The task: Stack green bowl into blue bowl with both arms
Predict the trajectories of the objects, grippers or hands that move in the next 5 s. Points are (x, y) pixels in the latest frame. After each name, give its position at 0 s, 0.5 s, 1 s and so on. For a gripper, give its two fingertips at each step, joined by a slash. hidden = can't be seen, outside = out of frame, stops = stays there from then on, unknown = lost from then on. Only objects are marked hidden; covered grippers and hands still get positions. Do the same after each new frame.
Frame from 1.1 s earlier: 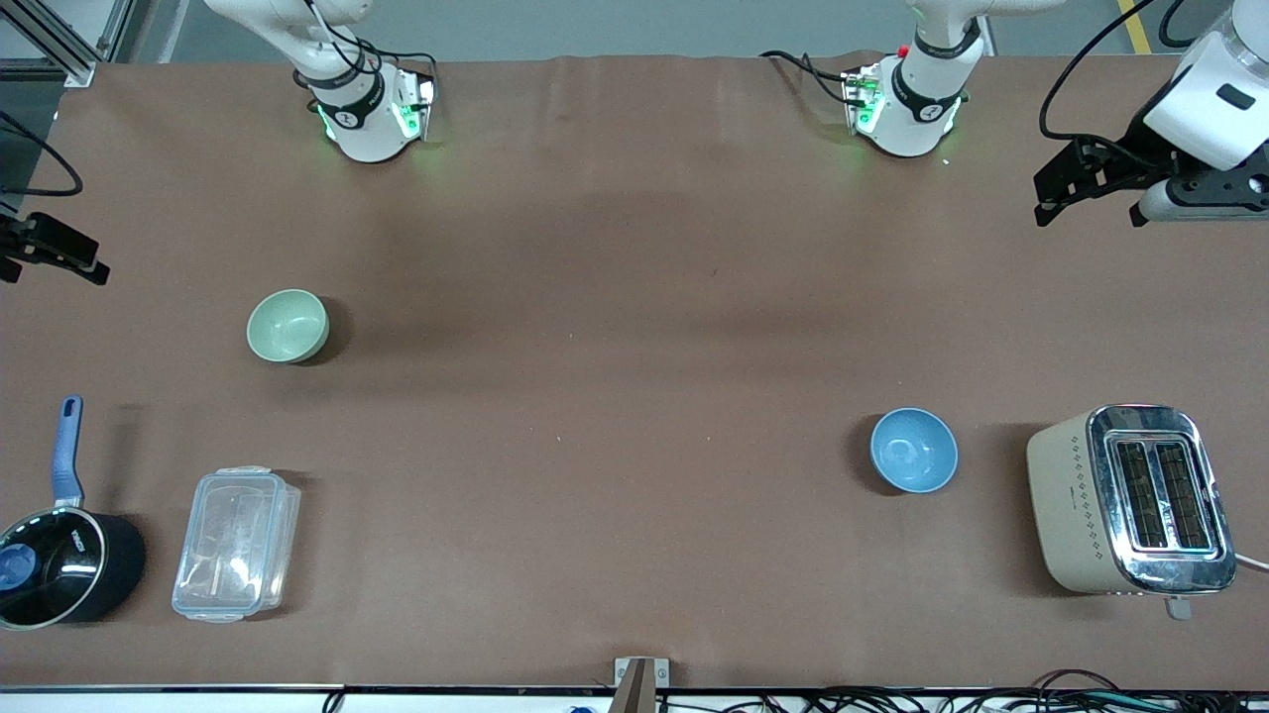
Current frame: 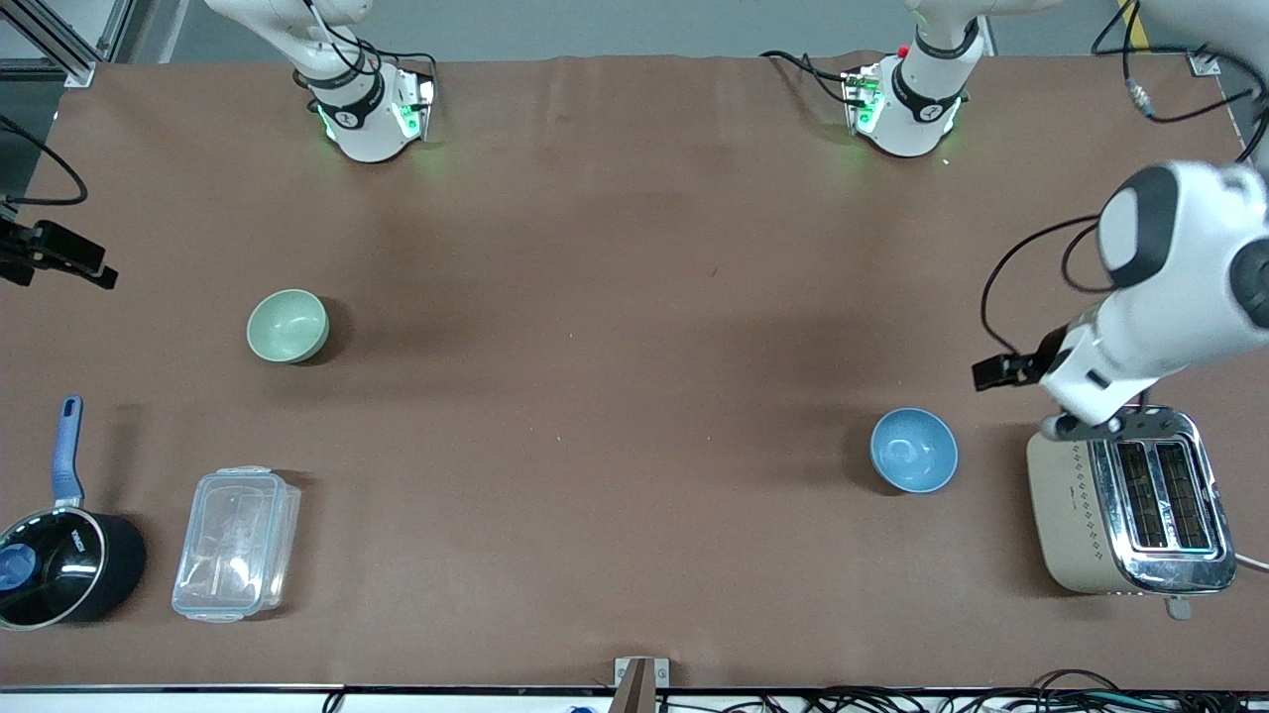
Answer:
green bowl: (288, 327) (288, 327) (288, 327) (288, 327) (288, 327) (291, 324) (304, 327) (377, 331) (486, 333) (577, 337) (585, 358)
blue bowl: (914, 450) (914, 450) (913, 450) (879, 448) (759, 417) (639, 380) (593, 366) stops
robot's left gripper: (978, 386)/(1044, 383) (938, 433)/(995, 431) (938, 447)/(965, 446) (926, 451)/(929, 451) (792, 415)/(794, 415) (659, 372)/(661, 372) (624, 364)/(633, 362) (632, 400)/(681, 393) (818, 423)/(885, 412) (1001, 324)/(1087, 325) (1054, 229)/(1143, 232)
robot's right gripper: (27, 279)/(106, 282) (91, 275)/(156, 281) (165, 266)/(218, 274) (218, 294)/(260, 299) (262, 311)/(287, 311) (271, 325)/(272, 325) (264, 332)/(265, 332) (357, 325)/(359, 325) (459, 323)/(462, 324) (548, 330)/(550, 330) (558, 352)/(560, 353)

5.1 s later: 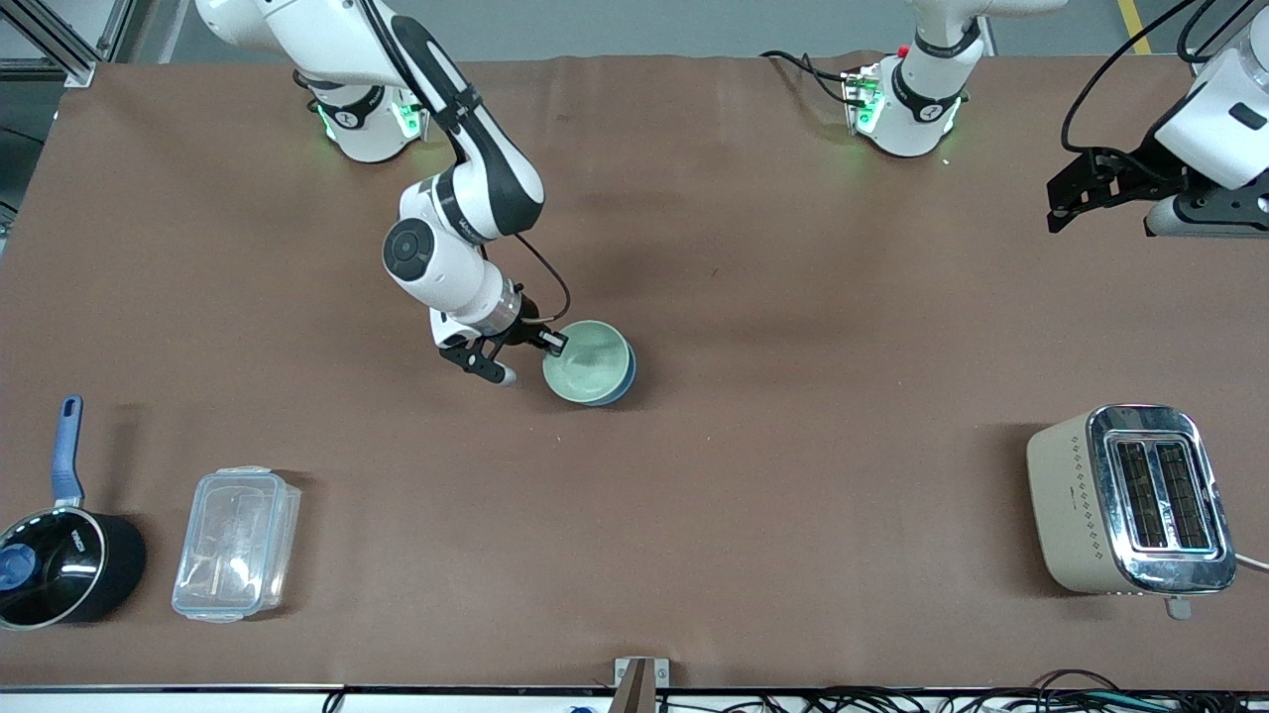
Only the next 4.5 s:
robot's right gripper: (558, 352)/(560, 353) (558, 351)/(560, 352) (559, 349)/(563, 350) (565, 344)/(569, 347) (549, 350)/(579, 366) (421, 385)/(463, 407) (292, 370)/(334, 387) (132, 318)/(185, 335) (50, 288)/(120, 296) (45, 257)/(123, 263)

